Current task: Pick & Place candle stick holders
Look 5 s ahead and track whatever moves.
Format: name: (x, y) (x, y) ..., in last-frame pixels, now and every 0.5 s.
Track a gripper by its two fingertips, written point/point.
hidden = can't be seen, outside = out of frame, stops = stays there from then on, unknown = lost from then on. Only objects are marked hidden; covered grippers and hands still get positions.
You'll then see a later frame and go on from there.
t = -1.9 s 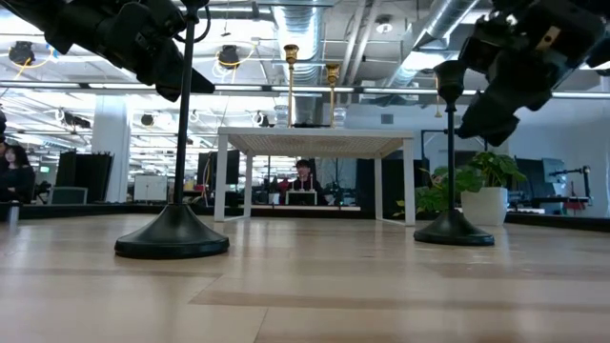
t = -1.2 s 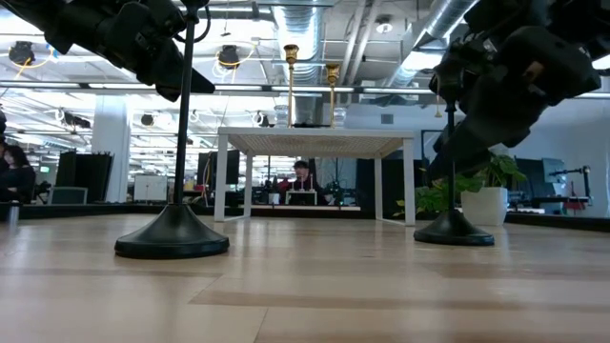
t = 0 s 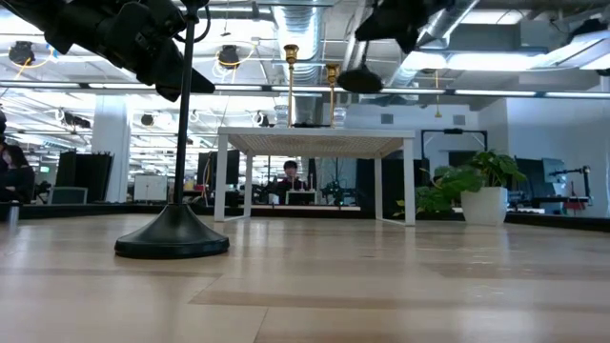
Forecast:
short black candlestick holder: (366, 44) (344, 82) stops
robot's left gripper: (212, 89)/(212, 89) (212, 89)/(212, 89) (212, 90)/(212, 89) (212, 90)/(212, 89) (212, 90)/(212, 89) (212, 90)/(212, 89) (194, 99)/(194, 99) (150, 91)/(150, 91) (146, 111)/(145, 111) (172, 133)/(171, 132) (185, 139)/(162, 131)
robot's right gripper: (357, 36)/(357, 36) (334, 84)/(334, 84) (331, 94)/(331, 94) (333, 96)/(333, 96) (335, 97)/(337, 101) (366, 69)/(369, 79) (401, 62)/(401, 63) (401, 84)/(401, 84) (399, 92)/(399, 92) (398, 91)/(398, 91) (401, 96)/(401, 96)

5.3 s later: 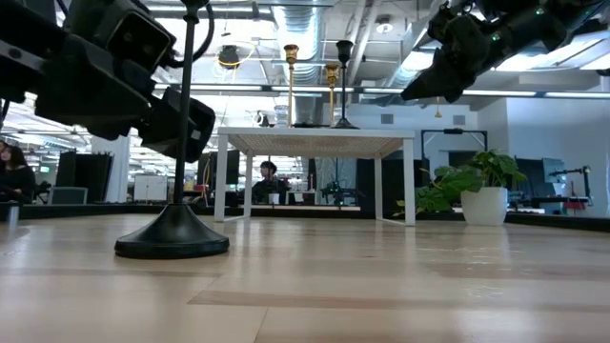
tall black candlestick holder: (181, 127) (181, 127) (184, 126) (195, 118) (222, 92) (275, 52) (301, 64) (297, 71) (294, 73) stops
robot's left gripper: (184, 128)/(137, 109) (205, 109)/(155, 85) (221, 119)/(190, 102) (231, 110)/(229, 108) (253, 60)/(252, 58) (291, 39)/(291, 39) (315, 61)/(315, 60) (309, 73)/(309, 73) (307, 78)/(308, 77) (306, 76)/(309, 75) (300, 83)/(309, 78)
robot's right gripper: (401, 96)/(401, 96) (401, 96)/(401, 96) (403, 98)/(403, 98) (404, 100)/(404, 100) (404, 101)/(404, 101) (407, 104)/(407, 104) (408, 109)/(408, 109) (409, 124)/(409, 124) (407, 136)/(407, 136) stops

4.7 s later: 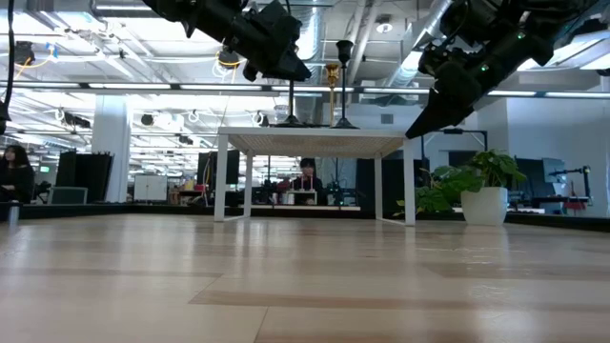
robot's left gripper: (304, 78)/(309, 75) (285, 83)/(294, 78) (239, 76)/(242, 71) (207, 83)/(207, 83) (195, 74)/(195, 74) (179, 49)/(179, 49) (161, 56)/(161, 55) (159, 65)/(159, 65) stops
robot's right gripper: (406, 135)/(406, 135) (409, 138)/(409, 138) (422, 125)/(422, 125) (439, 81)/(439, 81) (447, 68)/(447, 68) (447, 68)/(447, 68) (447, 67)/(447, 67) (466, 35)/(466, 35) (490, 26)/(490, 26) (475, 53)/(475, 53) (466, 87)/(466, 87)

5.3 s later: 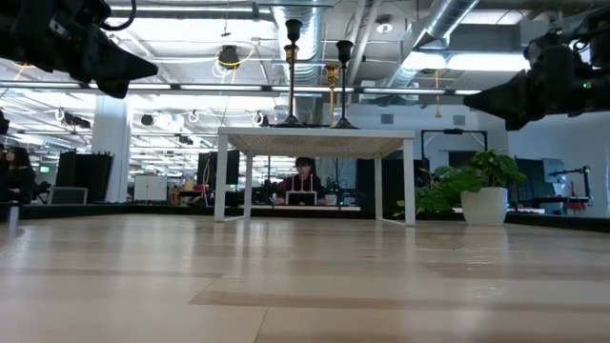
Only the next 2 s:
robot's left gripper: (157, 74)/(157, 74) (150, 93)/(149, 93) (149, 125)/(149, 125) stops

